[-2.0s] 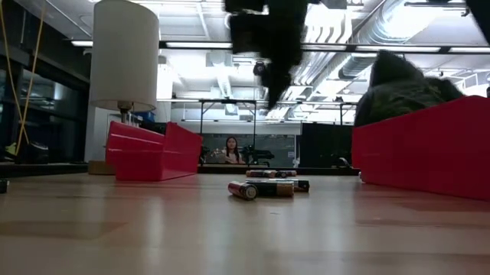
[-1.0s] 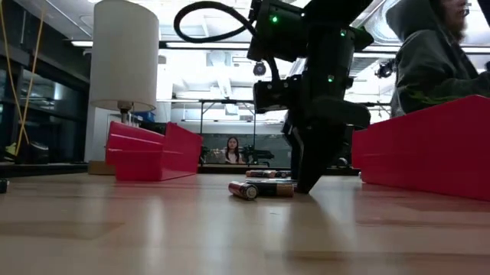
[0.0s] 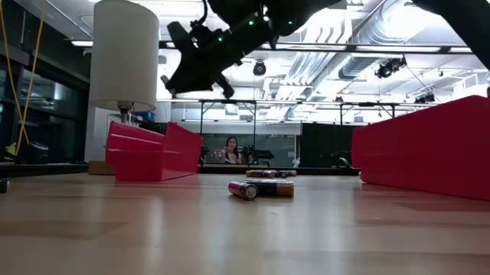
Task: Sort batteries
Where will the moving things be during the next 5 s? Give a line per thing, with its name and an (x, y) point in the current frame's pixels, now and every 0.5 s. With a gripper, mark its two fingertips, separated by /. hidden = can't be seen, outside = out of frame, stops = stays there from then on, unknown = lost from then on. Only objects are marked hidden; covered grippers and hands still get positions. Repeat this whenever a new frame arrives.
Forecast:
black and silver battery: (266, 185) (266, 185) (266, 185) (266, 185) (266, 184) (235, 152) (184, 100) (166, 88) hidden hidden hidden
red battery: (243, 190) (243, 190) (243, 190) (242, 190) (233, 191) (215, 192) (213, 192) (223, 191) stops
robot's right gripper: (167, 87)/(171, 90) (189, 81)/(197, 91) (277, 142)/(278, 147) (264, 162)/(267, 162) (267, 188)/(269, 184) (255, 167)/(256, 167) (183, 78)/(184, 80) (165, 87)/(167, 89) (156, 79)/(168, 93) (231, 100)/(233, 113) (277, 159)/(275, 161)

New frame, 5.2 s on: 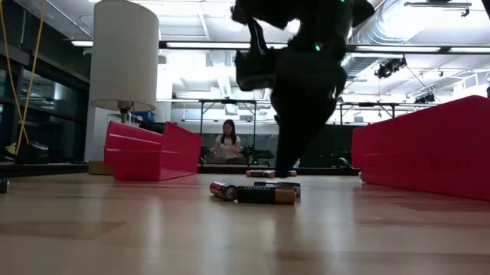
black and silver battery: (277, 189) (261, 187) (245, 185) (234, 185) (231, 176) (182, 124) hidden hidden hidden hidden hidden
red battery: (224, 191) (224, 191) (224, 191) (224, 191) (224, 191) (224, 191) (224, 191) (224, 191) (225, 190) (230, 187) (234, 184)
black and copper battery: (266, 195) (266, 195) (266, 195) (266, 195) (266, 195) (266, 195) (266, 195) (266, 195) (274, 195) (291, 195) (309, 196)
robot's right gripper: (280, 173)/(280, 172) (292, 197)/(291, 191) (257, 162)/(244, 155) (245, 193)/(229, 182) (254, 208)/(252, 207) (164, 93)/(165, 95) (158, 93)/(171, 102) (212, 117)/(229, 131) (211, 168)/(242, 177) (217, 202)/(250, 205) (225, 186)/(229, 186)

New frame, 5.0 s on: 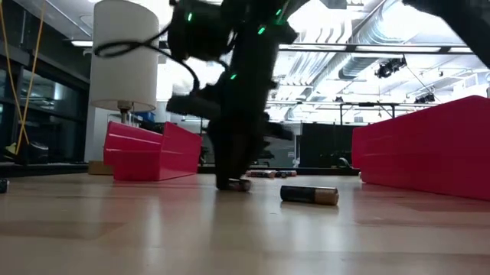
red battery: (234, 184) (170, 97) hidden hidden hidden hidden hidden hidden hidden hidden hidden
black and copper battery: (309, 196) (317, 192) (325, 190) (332, 188) (339, 186) (344, 184) (349, 183) (353, 182) stops
black and copper battery: (1, 186) (1, 186) (1, 186) (1, 186) (1, 186) (1, 186) (74, 139) (265, 59) (389, 52) hidden hidden
robot's left gripper: outside outside outside outside outside outside (55, 158)/(55, 157) (289, 68)/(290, 66) (401, 38)/(403, 34) (418, 73)/(434, 56) (278, 3)/outside
robot's right gripper: (225, 186)/(229, 186) (161, 74)/(164, 76) (152, 83)/(167, 95) (245, 74)/(251, 78) (273, 18)/(281, 25) (291, 12)/(299, 18) outside outside outside outside outside

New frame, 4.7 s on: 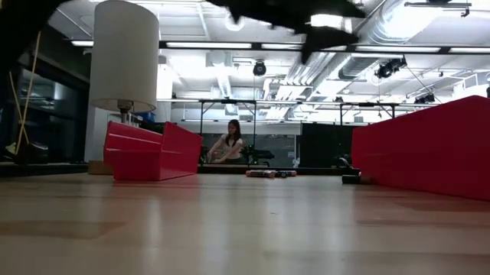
robot's left gripper: (369, 38)/(376, 16) outside outside outside stops
robot's right gripper: outside outside outside outside outside outside outside outside outside (478, 30)/outside outside

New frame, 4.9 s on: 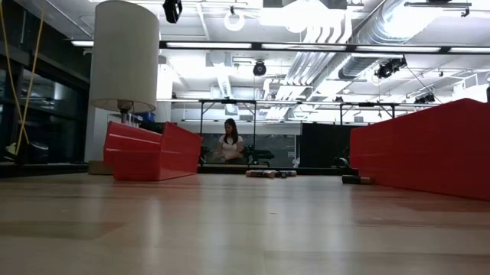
robot's right gripper: outside outside outside outside (479, 61)/(484, 62) (444, 18)/(486, 40) outside outside outside (454, 64)/(459, 64) (426, 96)/(456, 97)

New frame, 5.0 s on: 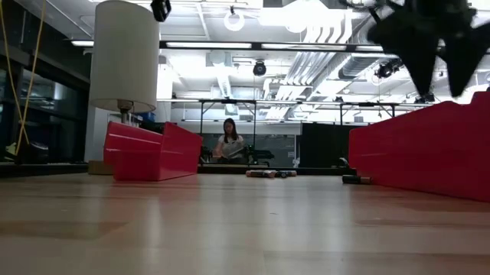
black and copper battery: (357, 180) (357, 180) (357, 180) (358, 180) (363, 180) (366, 180) (367, 180) (362, 180) (370, 164) (389, 136) (407, 108)
robot's left gripper: outside outside (200, 10)/outside (201, 9)/outside (200, 13)/outside (200, 10)/outside (197, 18)/(198, 5) (197, 19)/(198, 6) (197, 19)/(198, 7) (197, 18)/(198, 5) (195, 25)/(197, 14)
robot's right gripper: (426, 96)/(456, 97) (310, 54)/(330, 67) (336, 149)/(336, 150) (356, 182)/(350, 179) (364, 186)/(360, 183) (346, 171)/(345, 166) (375, 166)/(375, 161) (371, 182)/(372, 177) (362, 185)/(360, 184) (332, 146)/(332, 147) (388, 104)/(390, 104)

